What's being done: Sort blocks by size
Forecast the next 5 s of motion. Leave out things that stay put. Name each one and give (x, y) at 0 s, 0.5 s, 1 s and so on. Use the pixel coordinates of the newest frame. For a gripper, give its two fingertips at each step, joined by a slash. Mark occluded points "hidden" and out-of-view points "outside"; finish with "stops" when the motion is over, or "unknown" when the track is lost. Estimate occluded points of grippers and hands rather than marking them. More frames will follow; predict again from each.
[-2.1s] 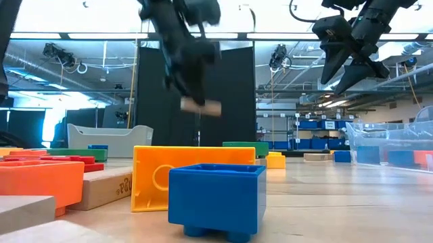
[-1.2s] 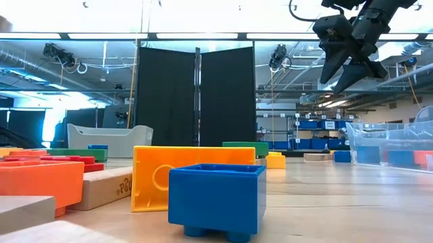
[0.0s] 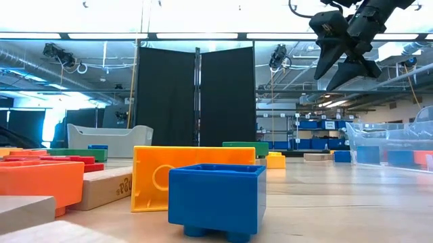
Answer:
robot's left gripper: outside outside (88, 70)/(86, 60) (115, 85)/(113, 78) (114, 91)/(113, 88) (112, 93)/(111, 92) (91, 95)/(88, 95) (81, 95)/(84, 96) (115, 95)/(123, 92) (143, 101)/(158, 95) (169, 106)/(193, 101)
robot's right gripper: (315, 80)/(327, 91) (283, 59)/(292, 73) (230, 45)/(238, 64) (214, 71)/(226, 85) (207, 111)/(224, 119) (213, 115)/(230, 122) (215, 116)/(229, 122) (224, 118)/(235, 123) (239, 102)/(248, 106) (277, 62)/(283, 66) (311, 81)/(316, 84)

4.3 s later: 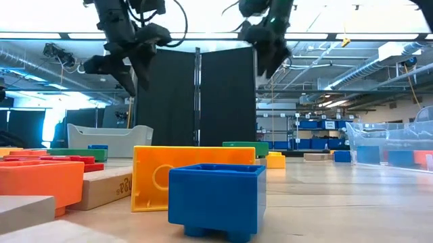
yellow toy brick: hidden hidden hidden (169, 165) (159, 164) (150, 103) (141, 61) (127, 88) (113, 115) (112, 120) (120, 128)
wooden Jenga block: (106, 188) (105, 188) (104, 188) (104, 188) (87, 183) (84, 183) stops
red toy brick: (69, 169) (69, 169) (69, 169) (69, 169) (24, 167) stops
robot's left gripper: (134, 96)/(146, 90) (162, 104)/(182, 98) (166, 124)/(198, 120) (150, 154)/(185, 153) (155, 183)/(180, 184) (129, 93)/(141, 93) (150, 68)/(155, 69) (114, 120)/(120, 121) (112, 124)/(120, 125) (115, 122)/(122, 124) (114, 121)/(123, 123)
robot's right gripper: (260, 75)/(268, 78) (301, 72)/(307, 75) (318, 86)/(322, 91) (320, 75)/(324, 82) (319, 72)/(323, 81) (319, 68)/(322, 78) (311, 62)/(317, 74) (297, 54)/(307, 68) (289, 53)/(302, 67) (289, 48)/(302, 64) (289, 44)/(303, 59)

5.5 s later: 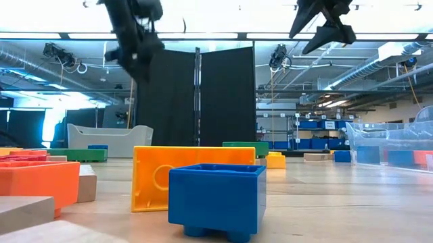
green toy brick: (246, 150) (246, 150) (246, 150) (246, 150) (246, 150) (246, 150) (246, 150) (256, 106) (274, 33) (271, 7) (240, 33)
robot's left gripper: (139, 84)/(147, 84) (151, 49)/(157, 40) (114, 18)/outside outside outside outside outside outside (170, 1)/outside (161, 77)/(167, 75) (158, 106)/(162, 101)
robot's right gripper: (290, 39)/(303, 54) outside/(300, 19) outside (228, 0)/(228, 19) (257, 101)/(243, 103) (259, 143)/(243, 139) (258, 158)/(246, 154) (263, 132)/(258, 132) (277, 20)/(276, 28) (279, 12)/(279, 22) (231, 42)/(236, 50)

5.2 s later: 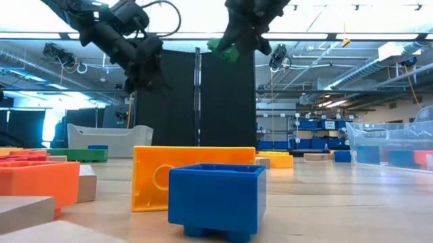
green toy brick: (223, 49) (220, 48) (220, 47) (216, 41) (216, 44) (196, 58) hidden hidden hidden hidden hidden
robot's left gripper: (167, 96)/(172, 90) (175, 94)/(181, 85) (198, 48)/(201, 23) (210, 45)/(216, 23) (216, 56)/(223, 40) (216, 51)/(219, 45) (141, 98)/(147, 96) (115, 134)/(124, 133) (124, 128)/(138, 125) (131, 99)/(144, 96) (146, 53)/(153, 47)
robot's right gripper: (218, 51)/(224, 58) (215, 49)/(221, 57) (214, 49)/(221, 54) (210, 45)/(217, 48) (211, 47)/(217, 50) (218, 54)/(227, 58) (245, 69)/(255, 73) (243, 68)/(253, 72) (243, 67)/(253, 72) (251, 82)/(264, 88) (255, 96)/(273, 103)

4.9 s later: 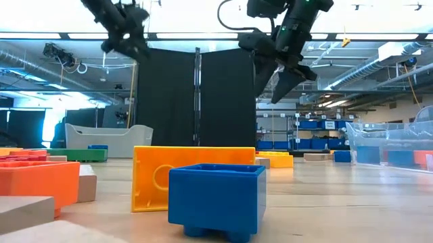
robot's left gripper: (143, 63)/(151, 58) (141, 41)/(144, 33) (141, 47)/(144, 38) (139, 52)/(142, 43) (142, 47)/(146, 38) (141, 49)/(146, 41) (141, 49)/(146, 41) stops
robot's right gripper: (256, 96)/(273, 103) (251, 94)/(271, 102) (289, 112)/(309, 112) (328, 142)/(348, 139) (330, 143)/(349, 141) (329, 150)/(348, 150) (334, 150)/(352, 149) (345, 159)/(365, 158) (343, 158)/(362, 157) (333, 141)/(352, 142) (335, 156)/(350, 156)

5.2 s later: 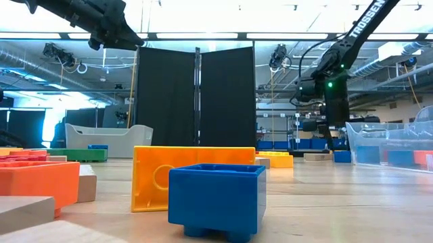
small blue toy brick: hidden (338, 156) (338, 156) (341, 156) (341, 156) (341, 156) (341, 156) (341, 156) (338, 148) (355, 133) (386, 117)
robot's right gripper: (333, 155)/(347, 155) (319, 142)/(332, 143) (328, 151)/(344, 150) (333, 162)/(354, 162) (334, 164)/(353, 164) (333, 162)/(351, 163) (330, 162)/(350, 163) (336, 163)/(349, 162) (336, 161)/(346, 161) (333, 103)/(344, 105) (365, 83)/(381, 85)

